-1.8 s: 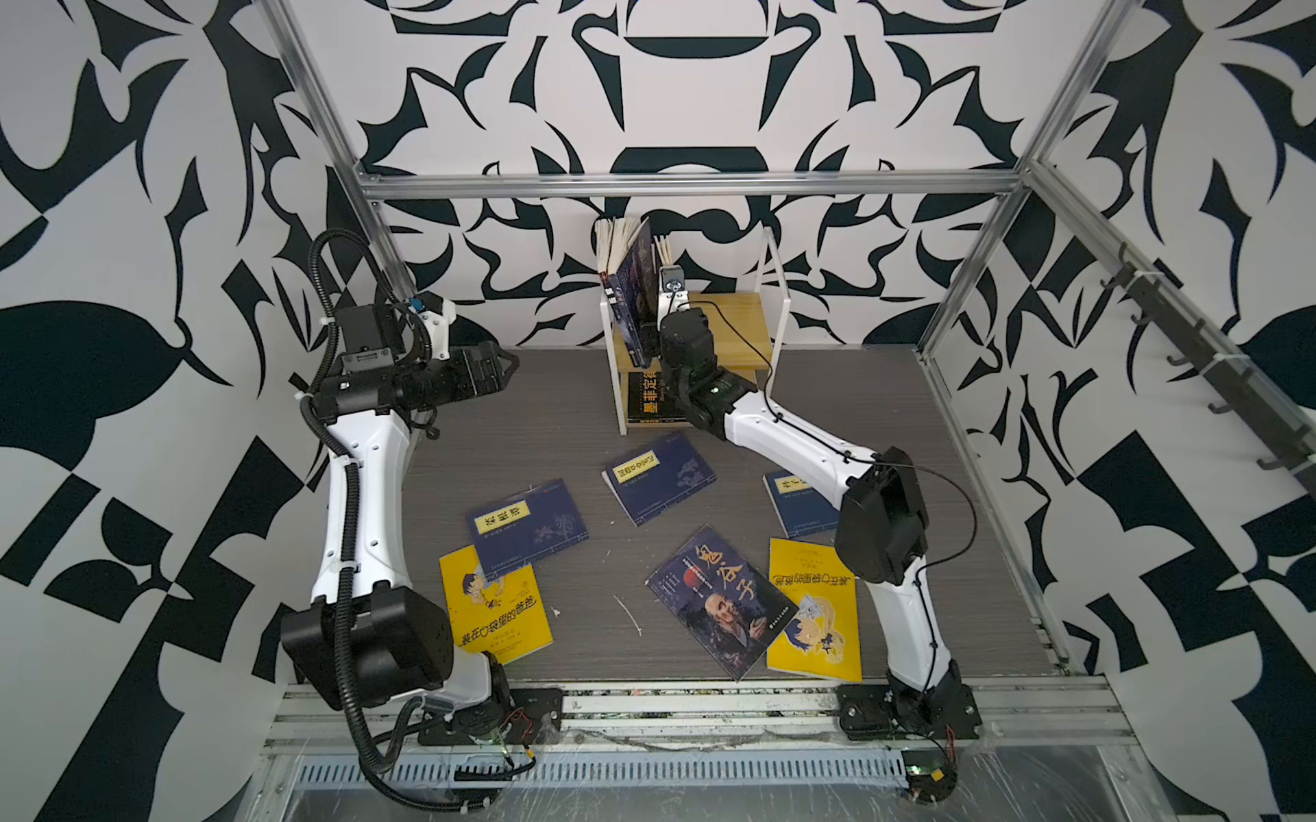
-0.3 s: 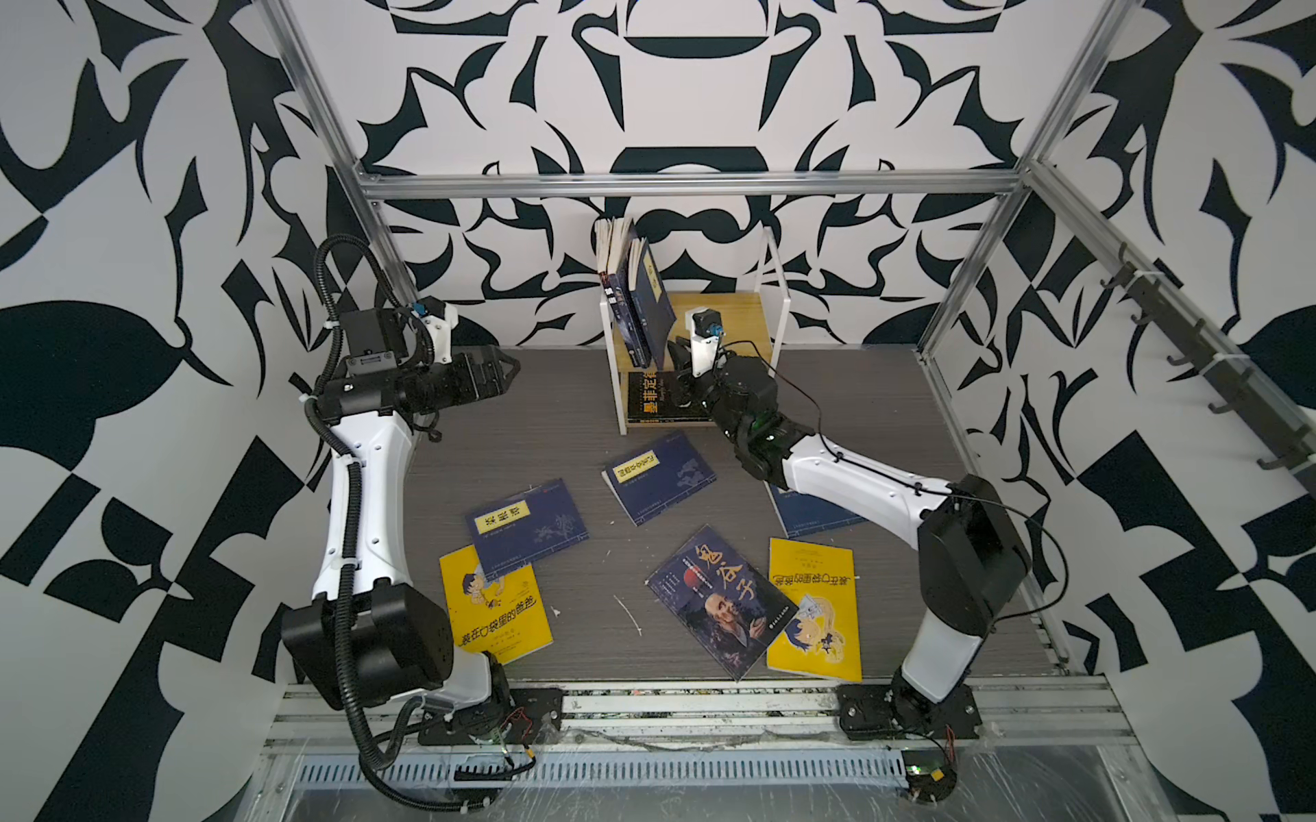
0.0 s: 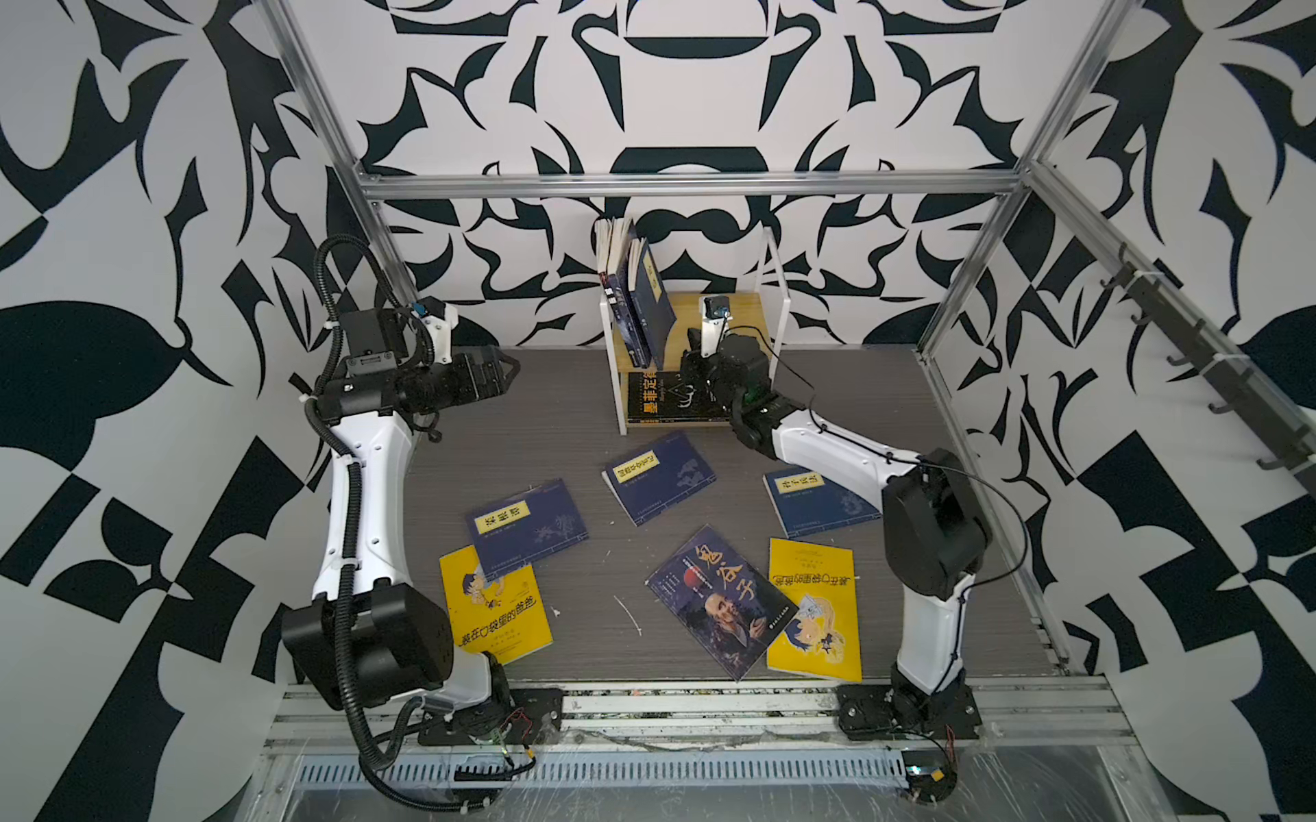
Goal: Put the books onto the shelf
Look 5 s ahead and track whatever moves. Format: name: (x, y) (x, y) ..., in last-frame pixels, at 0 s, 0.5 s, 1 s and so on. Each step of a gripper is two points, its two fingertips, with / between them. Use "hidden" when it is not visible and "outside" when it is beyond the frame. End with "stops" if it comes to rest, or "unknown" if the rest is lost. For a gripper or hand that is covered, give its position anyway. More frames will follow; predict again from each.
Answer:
robot's left gripper: (469, 378)/(517, 366) (469, 378)/(517, 366) (469, 378)/(517, 366) (499, 403)/(541, 388) (553, 460)/(586, 436) (589, 498)/(617, 463) (602, 501)/(625, 467) (609, 490)/(628, 462) (610, 484)/(624, 465) (620, 476)/(624, 472) (627, 472)/(631, 468)
robot's right gripper: (688, 331)/(689, 331) (669, 324)/(669, 324) (660, 318)/(661, 318) (691, 322)/(694, 322) (704, 373)/(731, 364) (700, 453)/(727, 445) (698, 474)/(724, 469) (687, 470)/(709, 467) (686, 484)/(704, 482) (686, 489)/(705, 485) (691, 494)/(714, 473)

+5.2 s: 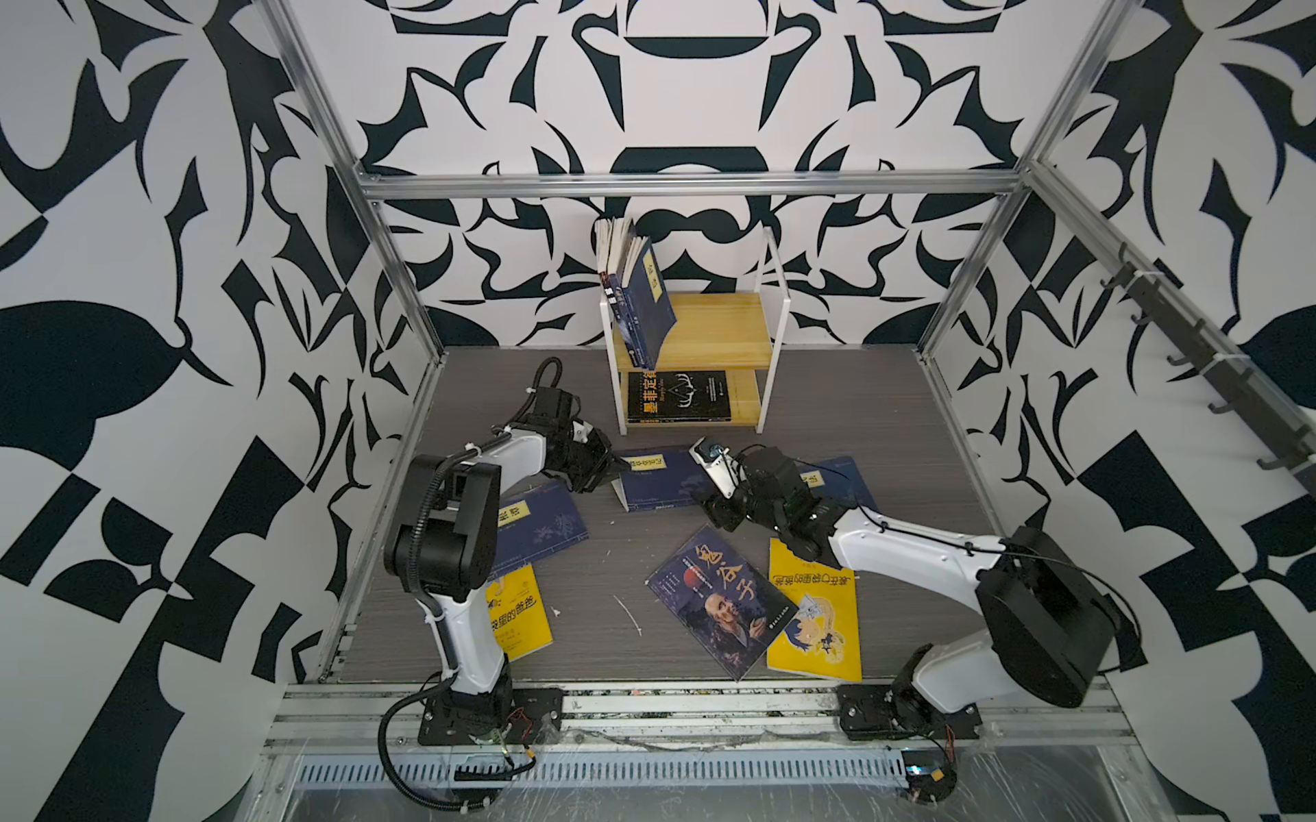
dark blue book with yellow label: (662, 477) (662, 477) (662, 477) (662, 473) (661, 463) (667, 448) (674, 378) (705, 300) (701, 286) (670, 293) (658, 296)
robot's left gripper: (627, 472)/(630, 468) (628, 471)/(631, 467) (628, 471)/(631, 467) (624, 469)/(629, 462) (603, 451)/(620, 429) (557, 436)/(580, 409) (530, 426)/(567, 404) (482, 428)/(520, 402) stops
robot's right gripper: (693, 492)/(717, 467) (681, 523)/(698, 490) (670, 505)/(681, 481) (670, 490)/(670, 489) (679, 480)/(680, 478) (688, 463)/(688, 462) (689, 401)/(690, 400) (719, 322)/(721, 321) (709, 313)/(711, 313) (672, 318)/(673, 318) (659, 320)/(660, 320)

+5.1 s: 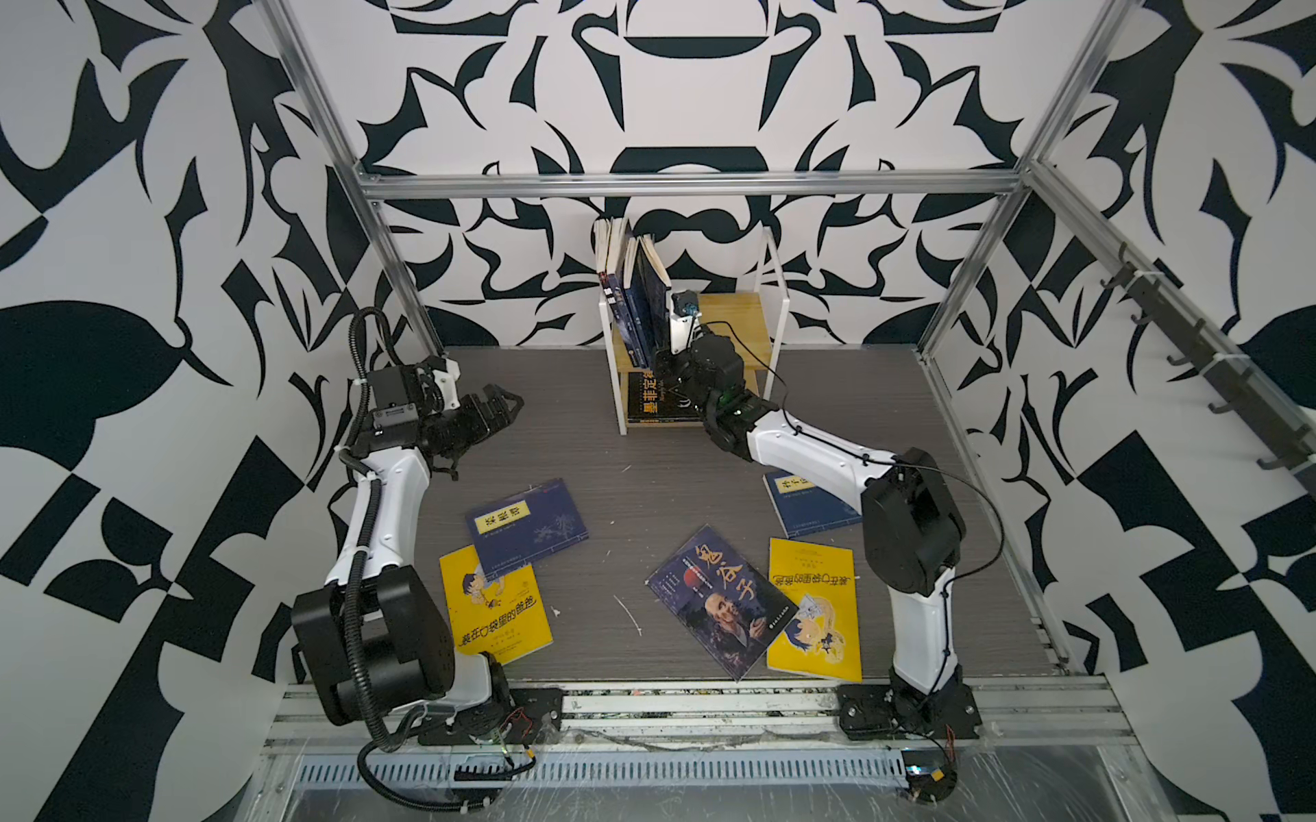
robot's right gripper: (657, 321)/(658, 321) (645, 336)/(654, 332) (641, 364)/(657, 353) (677, 330)/(702, 322) (695, 293)/(696, 293) (694, 290)/(695, 290) (675, 294)/(675, 293) (666, 298)/(667, 297) (656, 300)/(657, 300) (660, 301)/(661, 301) (671, 294)/(682, 288)

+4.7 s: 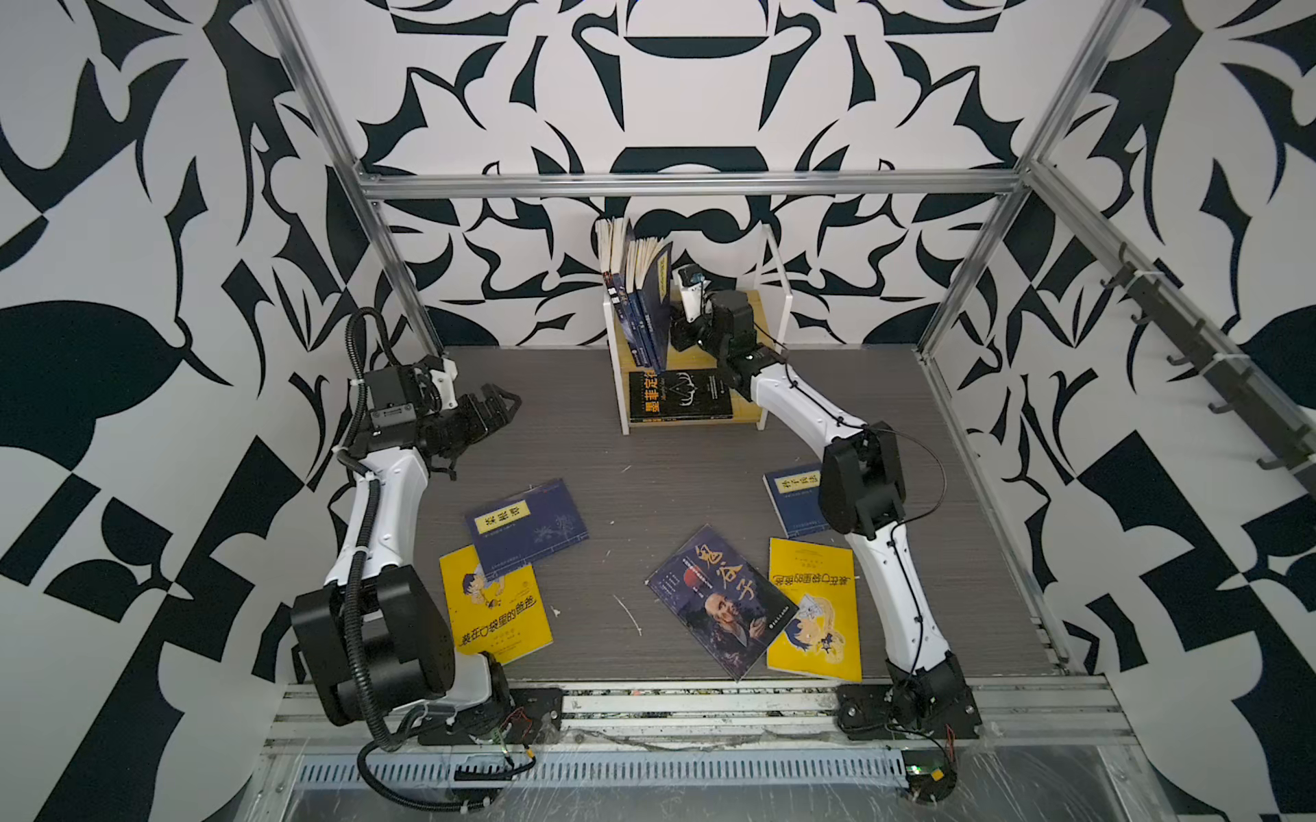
robot's left gripper: (480, 426)/(518, 401) (480, 425)/(518, 400) (480, 426)/(518, 400) (479, 426)/(517, 400) (479, 426)/(517, 400) (479, 426)/(517, 400) (479, 426)/(517, 400) (479, 426)/(517, 400) (485, 424)/(523, 401) (542, 438)/(583, 438) (604, 473)/(642, 485)
robot's right gripper: (665, 304)/(665, 304) (674, 297)/(695, 283) (655, 347)/(679, 322) (649, 360)/(668, 337) (645, 370)/(663, 341) (644, 349)/(660, 326) (644, 348)/(657, 330) (645, 346)/(656, 330) (673, 384)/(694, 357) (735, 497)/(751, 458) (776, 625)/(763, 569)

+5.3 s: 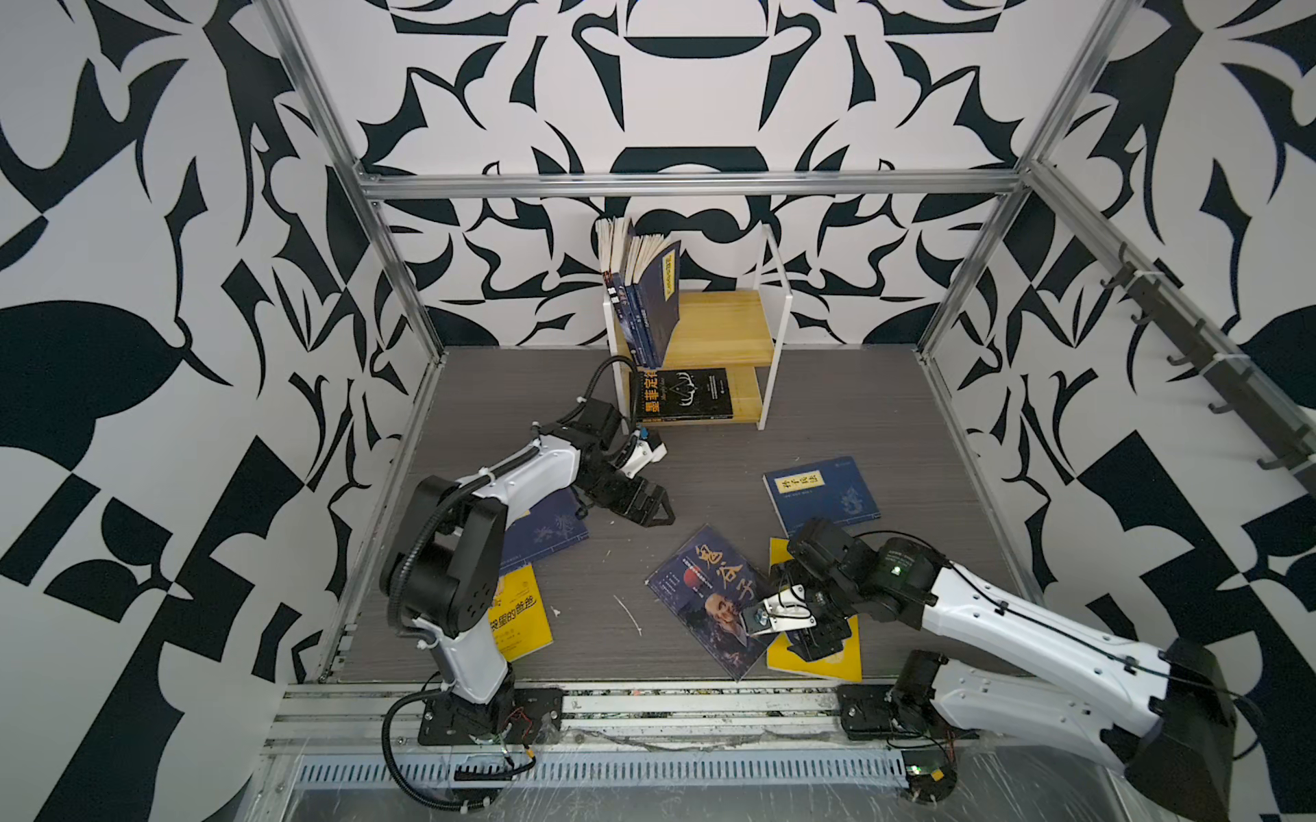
purple book with man's portrait: (722, 600) (720, 600) (711, 590) (705, 586) (688, 551) (681, 527) (667, 515) (658, 510) (650, 512) (604, 497) (579, 487)
robot's left gripper: (637, 506)/(672, 521) (677, 515)/(707, 526) (691, 529)/(697, 531) (692, 527)/(694, 527) (642, 487)/(670, 495) (580, 489)/(613, 472) (592, 513)/(616, 486) (604, 496)/(617, 478) (600, 477)/(604, 471) (534, 449)/(537, 443) (525, 447)/(528, 441)
robot's right gripper: (790, 647)/(771, 590) (789, 633)/(772, 585) (775, 608)/(760, 567) (761, 591)/(759, 586) (741, 561)/(740, 560) (733, 532)/(733, 530) (717, 523)/(717, 521) (708, 519)/(708, 518) (700, 537)/(697, 508) (636, 520)/(647, 473) (557, 502)/(583, 466)

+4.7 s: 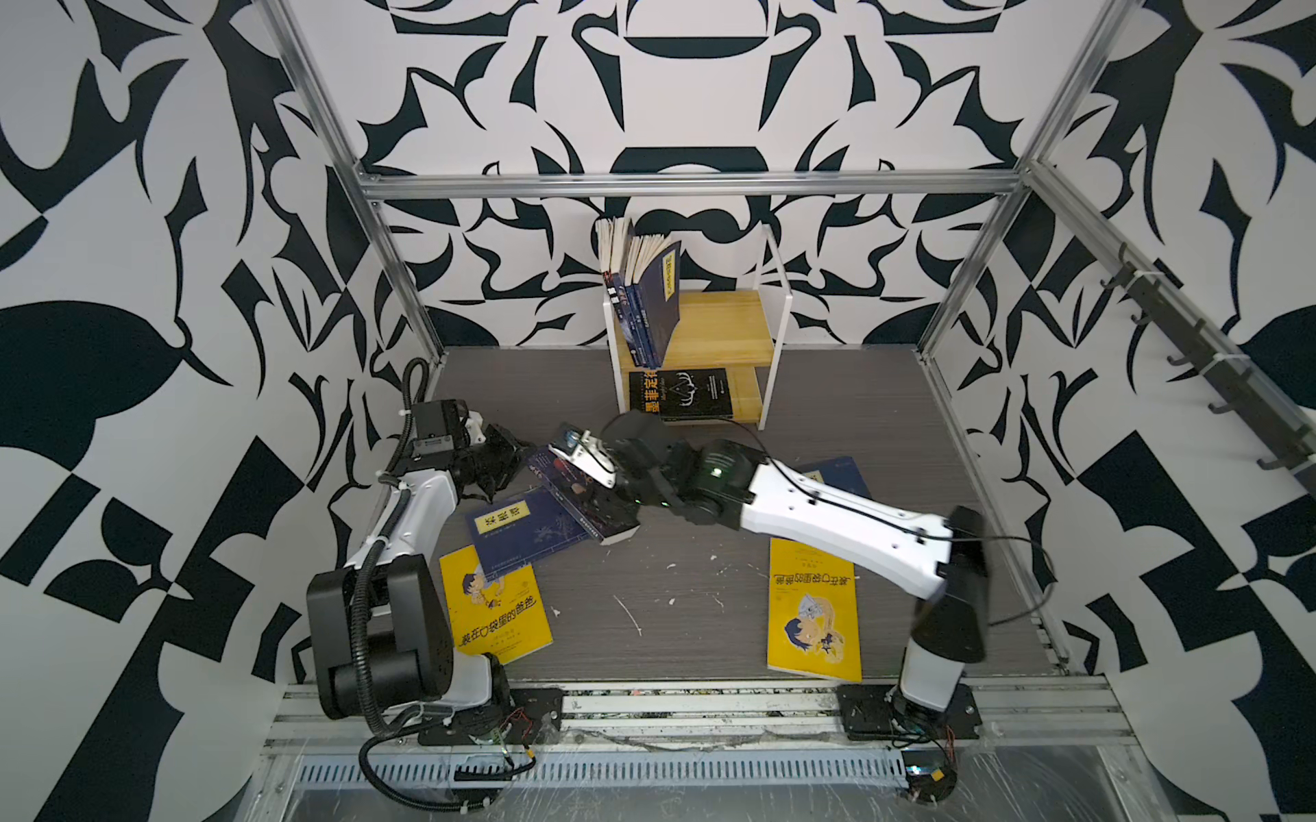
purple book with man's portrait: (586, 491) (574, 484) (570, 481) (584, 487) (616, 492) (640, 462) (661, 422) (678, 393) stops
robot's left gripper: (531, 453)/(534, 447) (525, 444)/(528, 438) (527, 444)/(530, 438) (514, 447)/(522, 432) (496, 443)/(519, 425) (488, 450)/(527, 431) stops
robot's right gripper: (580, 494)/(602, 453) (562, 512)/(588, 478) (568, 500)/(582, 482) (590, 493)/(591, 490) (646, 498)/(646, 495) (681, 444)/(681, 441) (702, 411)/(702, 408) (702, 399)/(702, 396) (703, 386)/(703, 384) (702, 416)/(703, 413) (699, 427)/(699, 424)

